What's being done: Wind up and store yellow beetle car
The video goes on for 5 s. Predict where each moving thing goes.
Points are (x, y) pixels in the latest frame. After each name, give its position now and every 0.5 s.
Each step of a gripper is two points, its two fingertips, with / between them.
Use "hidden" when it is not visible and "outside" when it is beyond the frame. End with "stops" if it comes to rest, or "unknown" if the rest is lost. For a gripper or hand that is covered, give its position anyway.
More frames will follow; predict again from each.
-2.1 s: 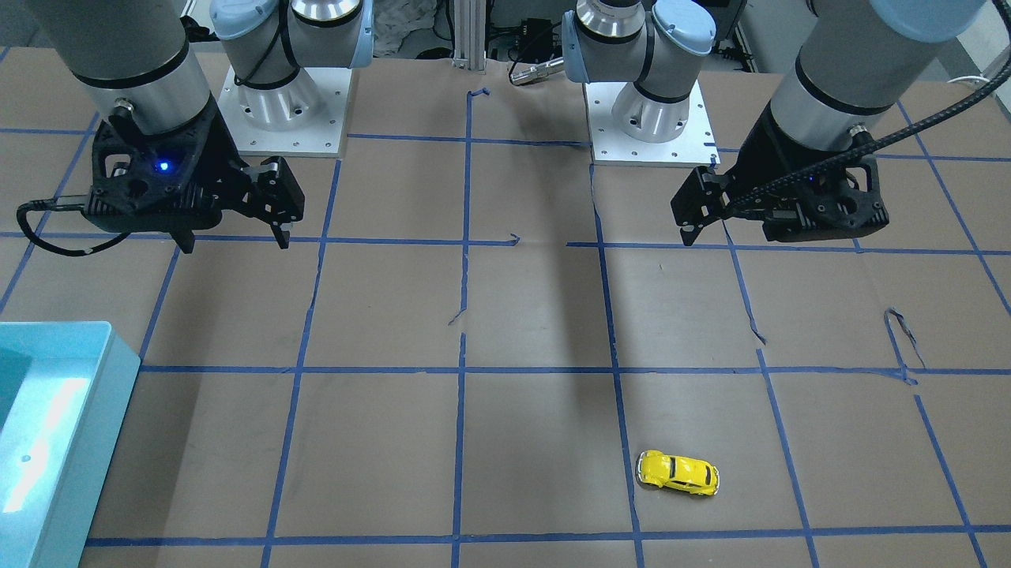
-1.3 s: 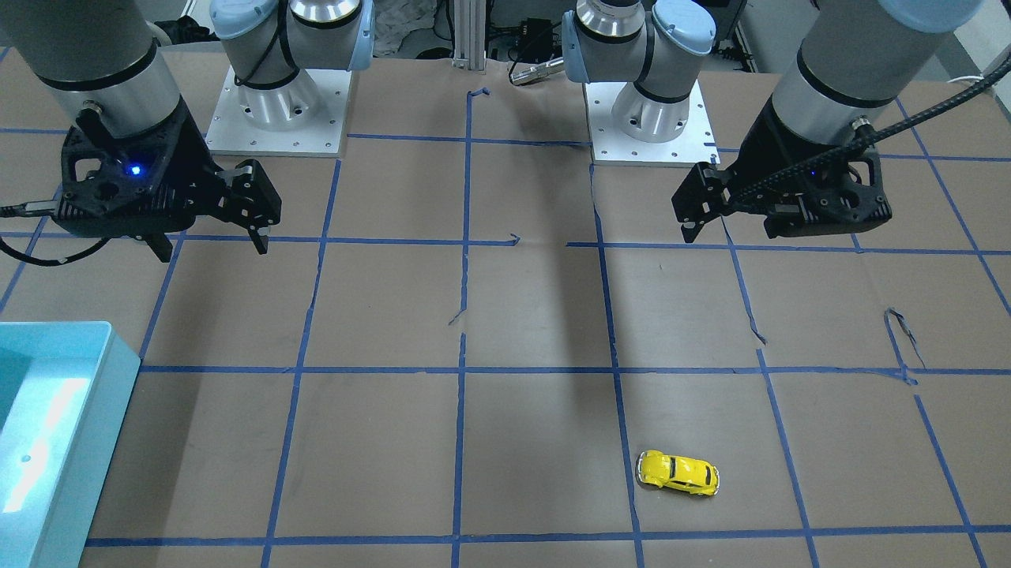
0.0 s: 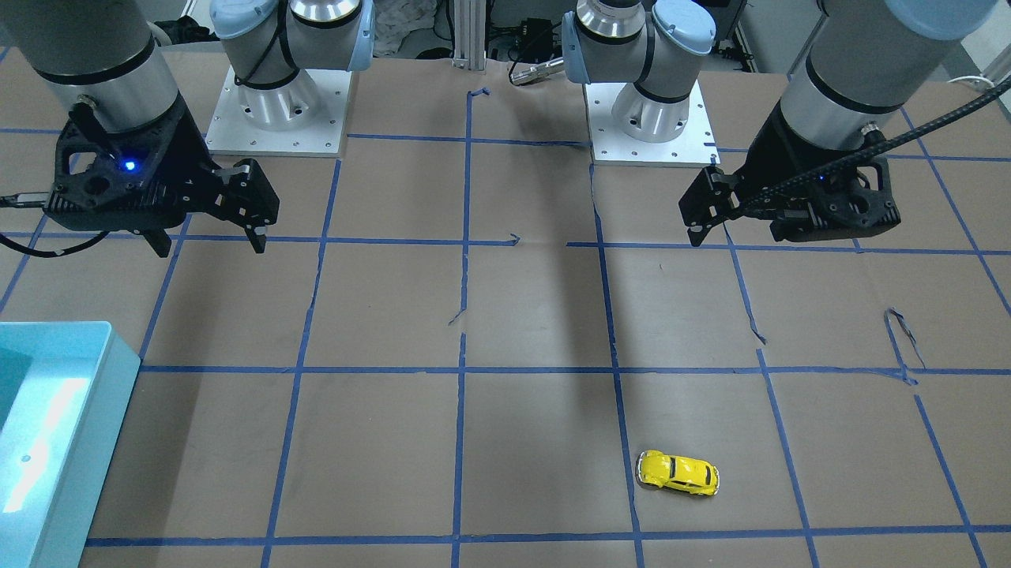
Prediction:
yellow beetle toy car: (678, 473) (678, 473) (678, 473) (678, 473) (678, 473) (678, 473) (678, 473) (678, 473) (676, 476) (663, 480) (633, 473)
robot's left gripper: (767, 238)/(692, 243) (767, 238)/(694, 244) (776, 251)/(702, 258) (774, 333)/(707, 348) (738, 363)/(706, 411) (709, 399)/(701, 458) (699, 435)/(697, 494) (687, 443)/(686, 502) (684, 457)/(685, 500) (673, 468)/(676, 496) (634, 453)/(642, 482)

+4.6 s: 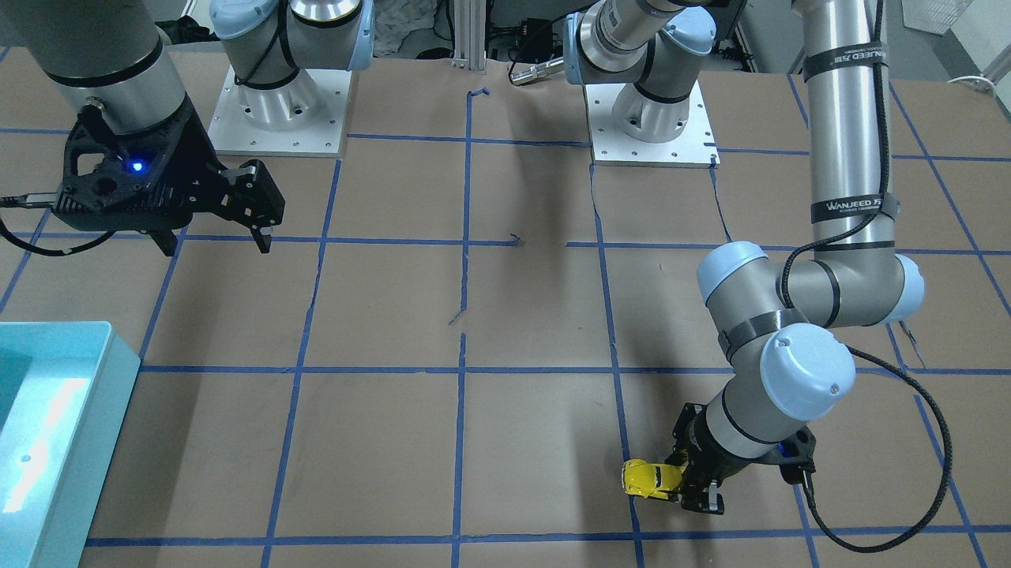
yellow beetle toy car: (660, 481) (627, 472) (598, 464) (588, 463) (613, 467) (637, 471) (666, 472) (695, 472) (725, 472) (686, 471) (641, 469)
robot's left gripper: (669, 466)/(672, 495) (628, 451)/(636, 480) (604, 448)/(610, 476) (589, 449)/(593, 477) (610, 453)/(615, 481) (642, 457)/(649, 485) (665, 457)/(672, 485) (693, 458)/(700, 486) (726, 458)/(733, 486) (751, 457)/(759, 485) (756, 448)/(771, 495)

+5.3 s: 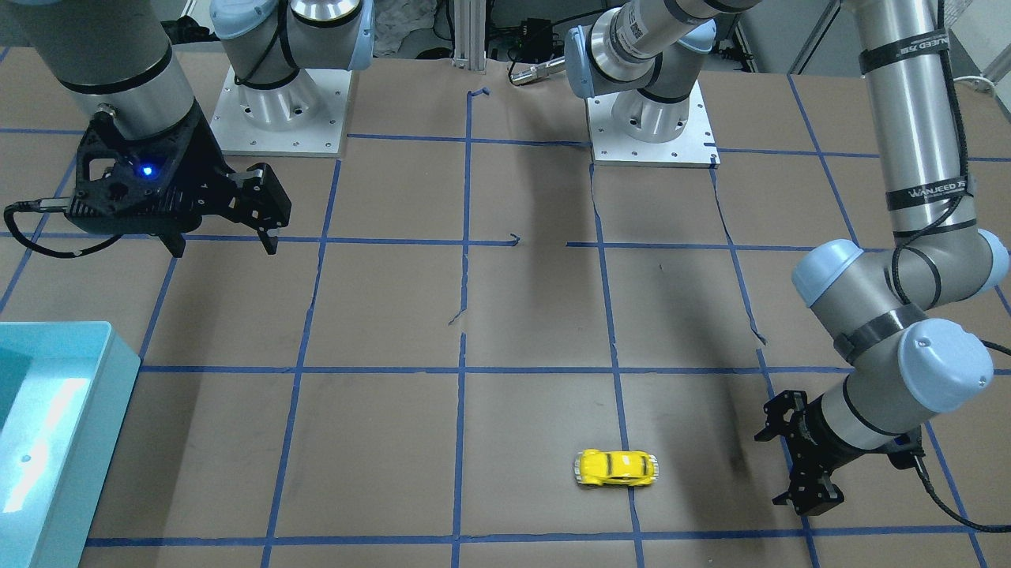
yellow beetle toy car: (616, 469) (441, 460) (267, 451) (179, 447) (179, 447) (179, 447) (179, 447) (179, 447) (179, 447) (176, 449) (155, 450)
robot's left gripper: (757, 441)/(775, 500) (780, 432)/(773, 490) (820, 399)/(781, 447) (866, 329)/(800, 362) (810, 276)/(727, 289) (770, 261)/(693, 268) (757, 243)/(681, 245) (752, 230)/(677, 231) stops
robot's right gripper: (271, 248)/(187, 250) (271, 248)/(187, 250) (271, 248)/(187, 250) (267, 253)/(182, 256) (224, 264)/(137, 296) (164, 316)/(100, 376) (166, 386)/(146, 453) (183, 420)/(178, 480) (185, 423)/(180, 482) (169, 431)/(163, 464) (146, 430)/(135, 456)

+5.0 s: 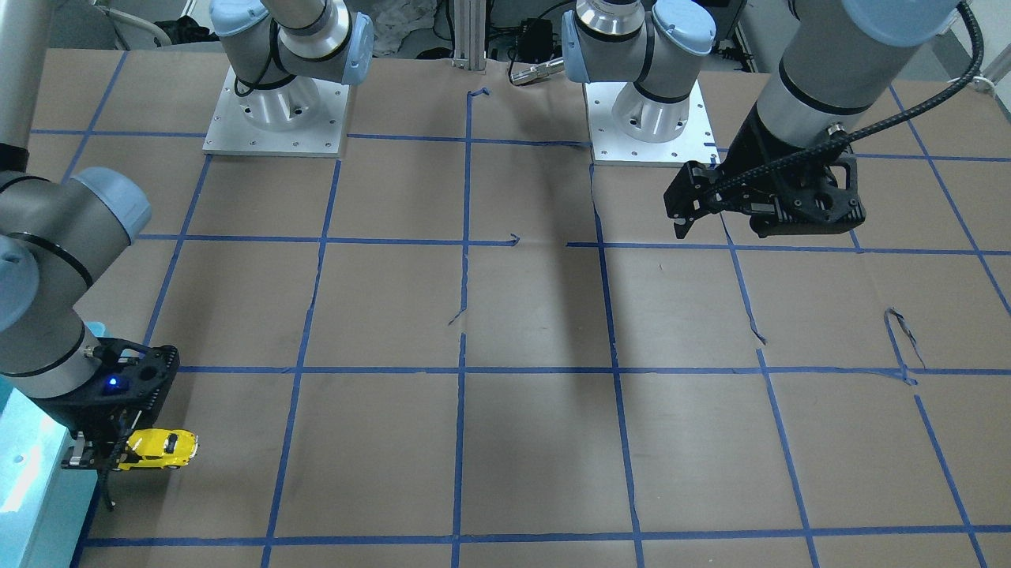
yellow beetle toy car: (155, 450) (63, 437) (5, 431) (14, 438) (19, 441) stops
robot's right gripper: (145, 430)/(134, 456) (46, 415)/(23, 443) outside outside (10, 422)/outside outside (121, 363)/(55, 424) (242, 320)/(160, 357) (268, 248)/(180, 256) (258, 235)/(170, 232) (257, 227)/(169, 224)

